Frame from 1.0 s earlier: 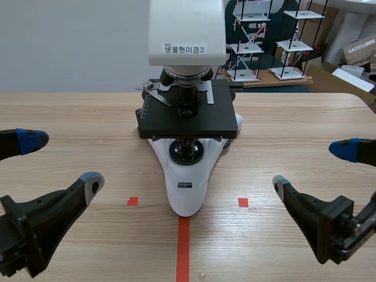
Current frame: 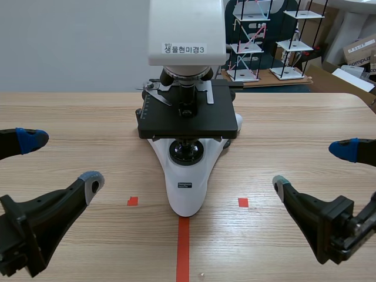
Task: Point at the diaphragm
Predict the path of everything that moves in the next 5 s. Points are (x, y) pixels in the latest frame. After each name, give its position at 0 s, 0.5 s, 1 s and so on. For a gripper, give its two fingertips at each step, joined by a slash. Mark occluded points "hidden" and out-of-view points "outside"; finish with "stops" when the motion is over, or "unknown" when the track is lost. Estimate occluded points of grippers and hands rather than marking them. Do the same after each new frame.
robot's left gripper: (53, 139)/(100, 173) (72, 149)/(102, 170) (95, 177)/(110, 186) (138, 178)/(141, 180) (155, 168)/(155, 168) (164, 162)/(164, 162) (166, 163)/(166, 163) (179, 161)/(179, 161) stops

